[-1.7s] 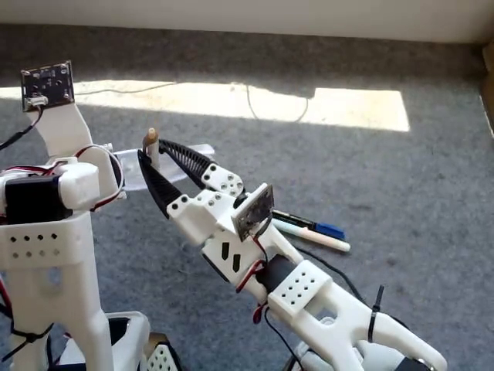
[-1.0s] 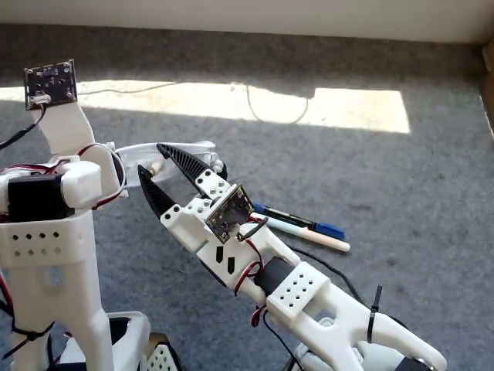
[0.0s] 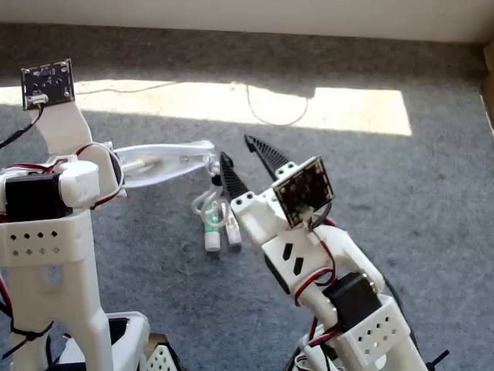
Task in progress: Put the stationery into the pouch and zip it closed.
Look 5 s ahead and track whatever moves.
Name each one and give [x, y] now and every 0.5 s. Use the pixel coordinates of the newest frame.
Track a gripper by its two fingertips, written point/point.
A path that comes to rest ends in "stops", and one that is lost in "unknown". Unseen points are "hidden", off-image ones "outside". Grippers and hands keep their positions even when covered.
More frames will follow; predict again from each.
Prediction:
translucent zip pouch: [161, 164] [152, 161] stops
blue and black marker: hidden [296, 221] [296, 221] [296, 221] [296, 221] [296, 221] [302, 220] [310, 218] [310, 221] [316, 212] [310, 196]
pastel green and pink pen: hidden [300, 232] [300, 232] [300, 232] [300, 232] [300, 232] [300, 232] [300, 232] [286, 254] [291, 250] [291, 250]
left gripper: [116, 178]/[117, 168] [106, 176]/[106, 166] stops
right gripper: [222, 153]/[245, 135] [244, 154]/[268, 144] [251, 177]/[274, 168] [251, 193]/[274, 183] [251, 206]/[273, 194] [253, 212]/[272, 199] [264, 209]/[277, 198] [278, 202]/[287, 194] [283, 196]/[293, 189] [289, 186]/[299, 181] [292, 161]/[303, 157]

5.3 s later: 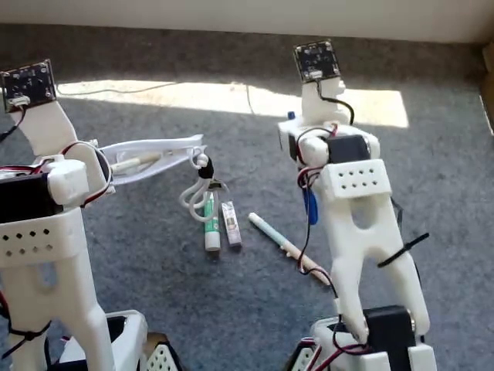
blue and black marker: [303, 169] [276, 155] [245, 143] [203, 142] [184, 140] [175, 135] [160, 134] [158, 141] [144, 162] [138, 164] [137, 163]
right gripper: [286, 128]/[300, 125] [265, 111]/[279, 109] [240, 99]/[255, 98] [201, 109]/[219, 104] [188, 117]/[212, 110] [180, 115]/[203, 108] [161, 111]/[180, 104] [150, 121]/[167, 114] [123, 166]/[134, 154] [123, 178]/[137, 154] [160, 178]/[177, 156]

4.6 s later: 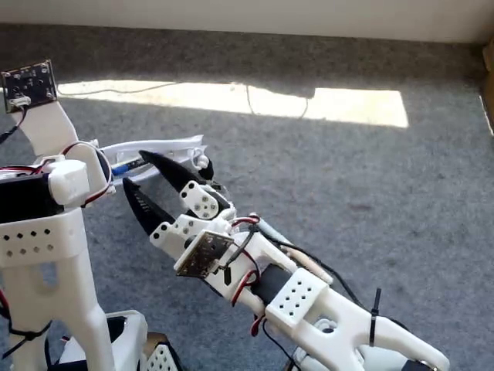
pastel green and pink pen: [291, 250] [291, 250] [291, 250] [291, 250] [291, 250] [291, 250] [291, 250] [289, 252] [292, 248] [293, 226] [271, 179]
right gripper: [125, 179]/[140, 151] [169, 178]/[186, 157] [212, 178]/[233, 163] [255, 177]/[279, 169] [259, 216]/[281, 205] [255, 231]/[276, 219] [254, 232]/[274, 219] [261, 227]/[272, 220] [266, 219]/[276, 212] [270, 190]/[283, 185] [261, 131]/[276, 130]

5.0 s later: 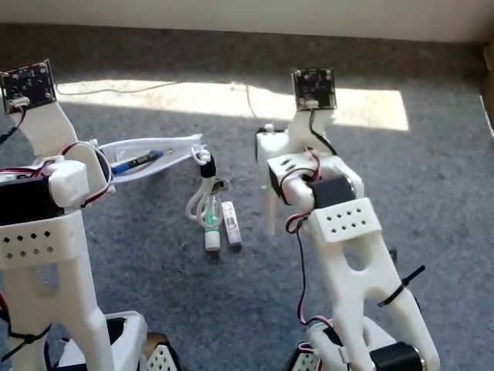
pastel green and pink pen: [271, 179] [248, 167] [222, 154] [201, 138] [194, 123] [174, 127] [150, 150] [141, 165] [143, 164] [144, 162] [136, 161]
right gripper: [261, 131]/[276, 130] [251, 112]/[267, 113] [233, 99]/[250, 100] [217, 94]/[237, 93] [214, 87]/[235, 83] [182, 96]/[200, 92] [136, 137]/[149, 127] [117, 176]/[129, 162] [124, 177]/[140, 151] [185, 159]/[208, 139] [218, 175]/[242, 163]

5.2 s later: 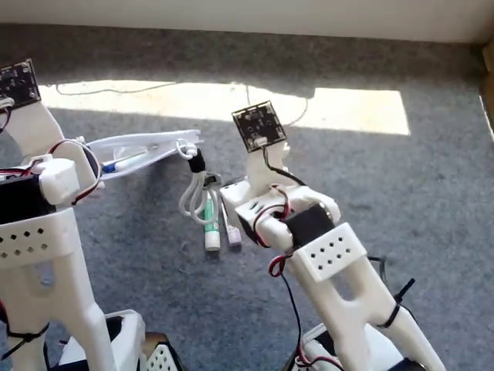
lilac rectangular eraser: [232, 224] [232, 224] [232, 224] [232, 224] [237, 222] [245, 212] hidden [255, 160] [234, 163] [190, 170] [161, 171]
green and white glue stick: [211, 221] [211, 221] [211, 221] [211, 221] [211, 221] [208, 220] [201, 222] stops
left gripper: [94, 174]/[93, 164] [86, 174]/[84, 164] [86, 174]/[84, 164] [86, 174]/[84, 164] [85, 174]/[83, 164] [86, 174]/[84, 164] [94, 174]/[93, 164] [101, 172]/[101, 162] stops
right gripper: [227, 185]/[251, 175] [227, 207]/[250, 197] [225, 216]/[248, 207] [222, 219]/[245, 210] [226, 217]/[244, 212] [235, 203]/[252, 199] [241, 179]/[260, 174] [244, 153]/[266, 148] [220, 156]/[242, 149] [178, 167]/[200, 155] [151, 170]/[173, 152]

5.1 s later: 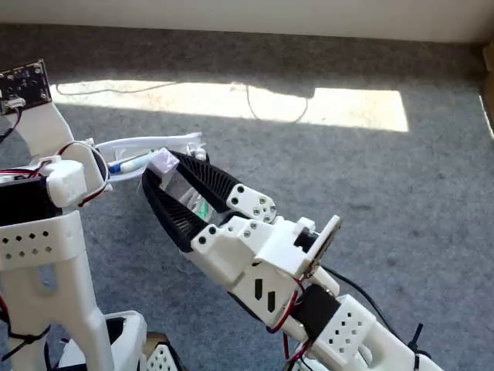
translucent zip pouch: [147, 156] [148, 157] [150, 157] [152, 158] [154, 160] [154, 160] [155, 161] [155, 161] [144, 159] [128, 153] [121, 151]
cream pen: hidden hidden hidden hidden hidden hidden [133, 155] [133, 155] [119, 156] [104, 156] [98, 155]
blue and black marker: [134, 161] [135, 161] [137, 161] [138, 161] [139, 162] [139, 162] [139, 162] [138, 162] [124, 163] [109, 162] [103, 162]
pastel green and pink pen: [140, 162] [142, 162] [143, 162] [144, 162] [144, 163] [143, 163] [140, 162] [139, 162] [128, 163] [113, 162] [107, 162]
lilac rectangular eraser: [157, 171] [152, 165] [148, 160] [144, 155] [144, 158] hidden hidden hidden hidden hidden hidden
left gripper: [101, 175]/[101, 165] [103, 175]/[103, 165] [105, 175]/[105, 165] [107, 175]/[107, 165] [107, 175]/[107, 165] [108, 175]/[108, 165] [108, 175]/[108, 165] [108, 175]/[108, 165] [94, 175]/[93, 165] [78, 176]/[76, 166] [73, 176]/[70, 166]
right gripper: [146, 171]/[169, 151] [140, 165]/[161, 146] [135, 158]/[153, 141] [129, 152]/[144, 137] [127, 155]/[142, 139] [128, 155]/[145, 136] [129, 155]/[151, 130] [152, 159]/[173, 135] [191, 157]/[213, 142] [207, 176]/[230, 165] [202, 200]/[225, 190]

